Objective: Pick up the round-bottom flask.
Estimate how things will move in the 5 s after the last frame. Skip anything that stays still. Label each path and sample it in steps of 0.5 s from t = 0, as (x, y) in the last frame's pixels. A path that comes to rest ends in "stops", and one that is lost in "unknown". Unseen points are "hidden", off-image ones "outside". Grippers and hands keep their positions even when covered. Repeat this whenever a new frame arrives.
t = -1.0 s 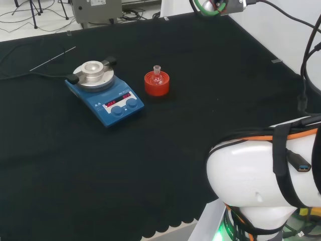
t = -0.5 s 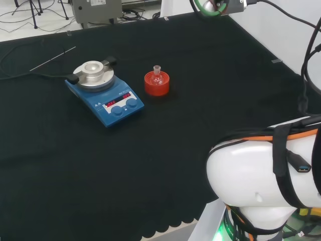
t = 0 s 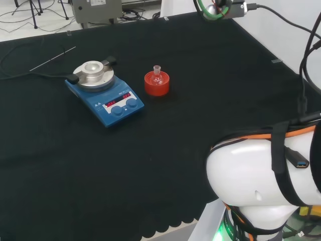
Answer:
robot's hand: outside outside (171, 5) (168, 17) (166, 29) (165, 42) (164, 52) (162, 56) (160, 62) (157, 65) (156, 67)

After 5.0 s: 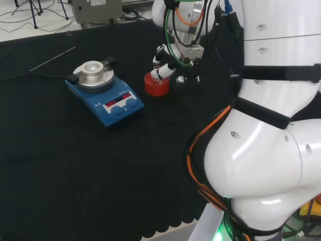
round-bottom glass flask: (157, 77) (157, 77) (157, 77) (157, 77) (157, 77) (157, 77) (157, 77) (157, 77) (157, 76) (157, 75) (156, 69)

